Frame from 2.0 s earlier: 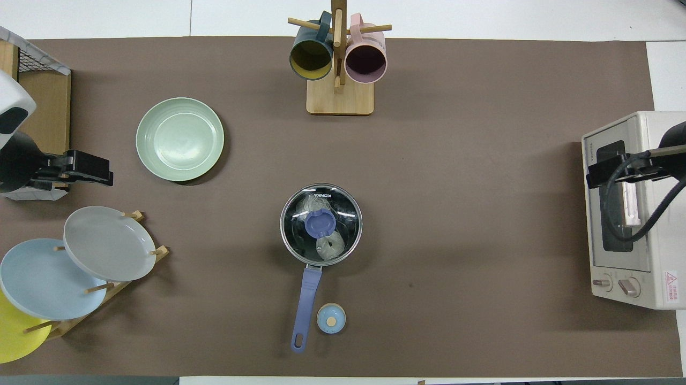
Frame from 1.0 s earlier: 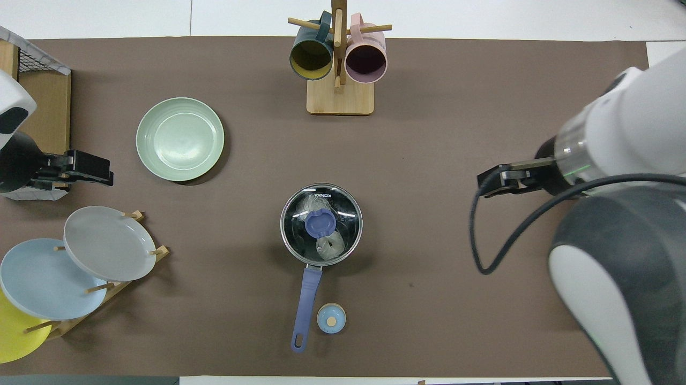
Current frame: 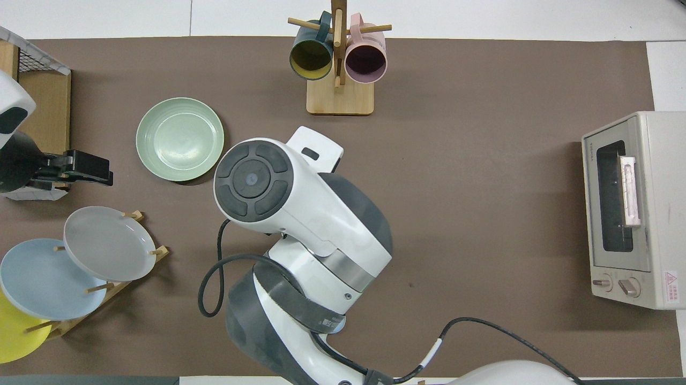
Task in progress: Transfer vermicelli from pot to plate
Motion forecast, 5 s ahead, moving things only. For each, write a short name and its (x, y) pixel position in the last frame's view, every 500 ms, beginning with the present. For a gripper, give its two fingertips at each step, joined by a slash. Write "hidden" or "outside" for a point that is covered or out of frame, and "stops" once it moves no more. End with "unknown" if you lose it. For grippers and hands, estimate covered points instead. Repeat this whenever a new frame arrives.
glass lid with blue knob: hidden (320, 224) (320, 224) (320, 224) (320, 224) (320, 224) (320, 224) (320, 224) hidden (432, 162) (495, 144)
robot's left gripper: (105, 177)/(48, 182) (99, 174)/(41, 180) (97, 173)/(39, 180) (97, 173)/(40, 179) (97, 173)/(39, 179) (97, 173)/(40, 179) (98, 173)/(40, 179) (98, 171)/(40, 177) (99, 169)/(41, 175) (160, 168)/(106, 172) (309, 189)/(264, 191)
robot's right gripper: (332, 199)/(285, 212) (325, 206)/(282, 221) (333, 208)/(294, 229) (339, 204)/(300, 223) (337, 208)/(300, 227) (332, 211)/(304, 225) (331, 211)/(305, 224) (333, 212)/(306, 225) (363, 192)/(335, 205) (455, 146)/(425, 156) (527, 126)/(497, 132)

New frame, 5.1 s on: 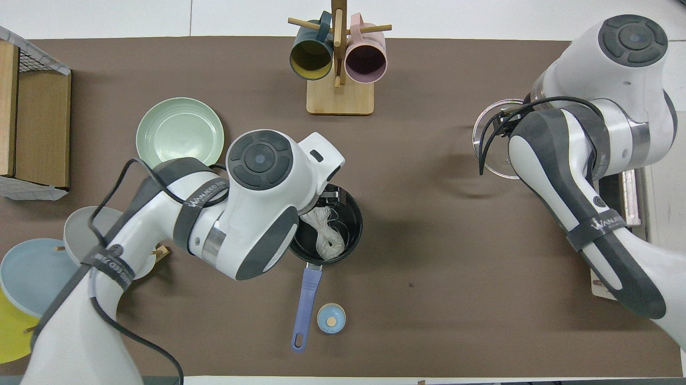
glass lid with blue knob: (512, 139) (511, 137) (502, 141) (492, 144) stops
white vermicelli bundle: (322, 226) (322, 226) (322, 226) (322, 226) (317, 219) (279, 196) (187, 151) (173, 141) (182, 145) stops
robot's left gripper: (328, 199)/(284, 199) (338, 214)/(298, 213) (343, 223)/(305, 221) (333, 222)/(314, 221) (317, 208)/(309, 208) (276, 180)/(267, 181) (181, 136)/(172, 137) (162, 125)/(154, 126) (177, 132)/(170, 132) (178, 133)/(172, 132) (182, 130)/(148, 128)
robot's right gripper: (533, 125)/(504, 131) (531, 125)/(503, 130) (515, 129)/(489, 134) (521, 127)/(483, 134) (556, 117)/(510, 124) (606, 138)/(548, 145) (626, 167)/(565, 172) (635, 180)/(574, 183) (632, 176)/(572, 179) (639, 176)/(578, 178) (650, 170)/(589, 176)

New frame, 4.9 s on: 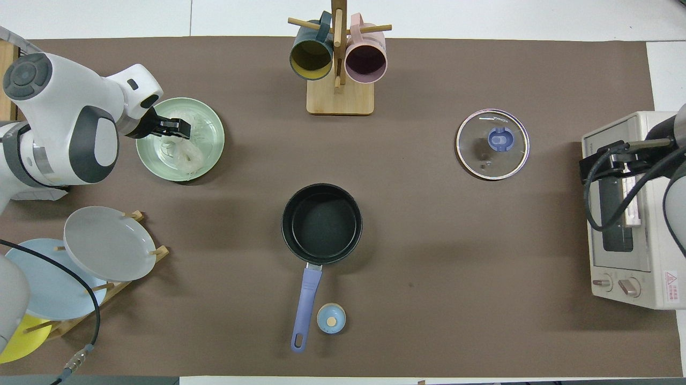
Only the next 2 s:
robot's left gripper: (184, 132)/(160, 130) (141, 121)/(95, 122) (85, 165)/(27, 171) (94, 179)/(38, 185) (88, 177)/(31, 183)
robot's right gripper: (646, 173)/(585, 177) (656, 160)/(596, 165) stops

